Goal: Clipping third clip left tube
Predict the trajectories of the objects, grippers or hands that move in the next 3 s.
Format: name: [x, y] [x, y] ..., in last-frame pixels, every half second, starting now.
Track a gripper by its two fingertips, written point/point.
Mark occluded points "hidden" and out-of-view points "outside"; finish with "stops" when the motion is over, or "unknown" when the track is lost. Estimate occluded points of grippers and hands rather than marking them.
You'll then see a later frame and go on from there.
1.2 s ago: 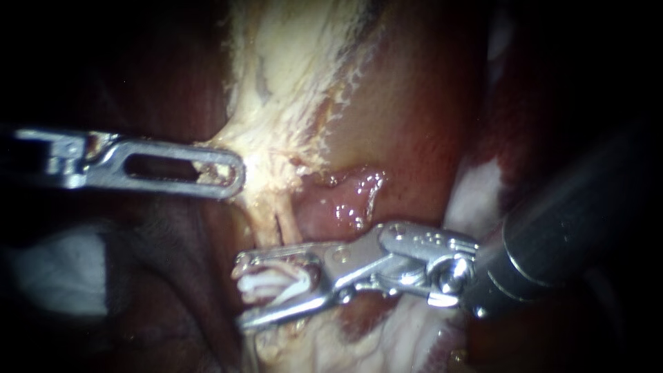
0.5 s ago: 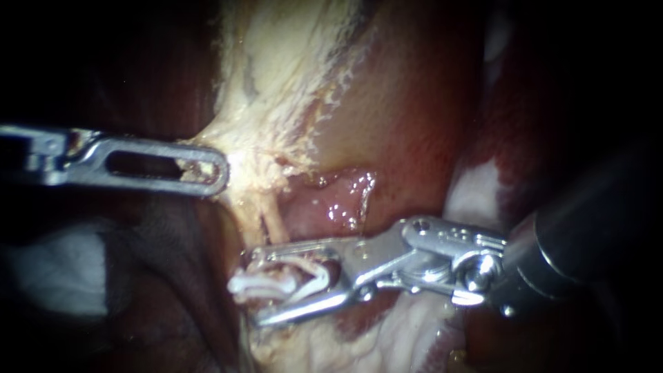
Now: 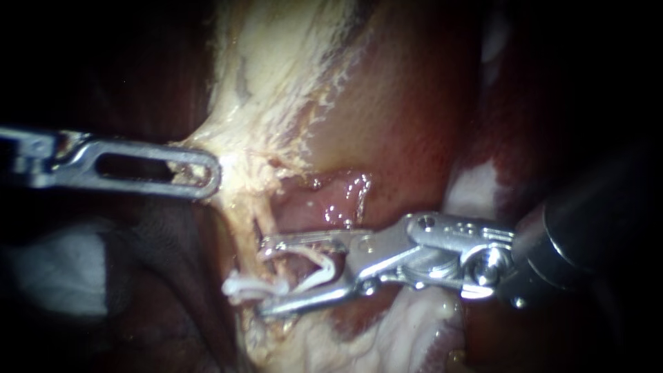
white surgical clip: [304, 273] [301, 264] [283, 267] [269, 276] [255, 284] [246, 277] [241, 260]
right gripper: [261, 245]/[259, 312] [259, 235]/[259, 303] [247, 237]/[238, 305] [229, 251]/[227, 314] [212, 265]/[216, 324] [201, 260]/[207, 315] [195, 241]/[200, 295]

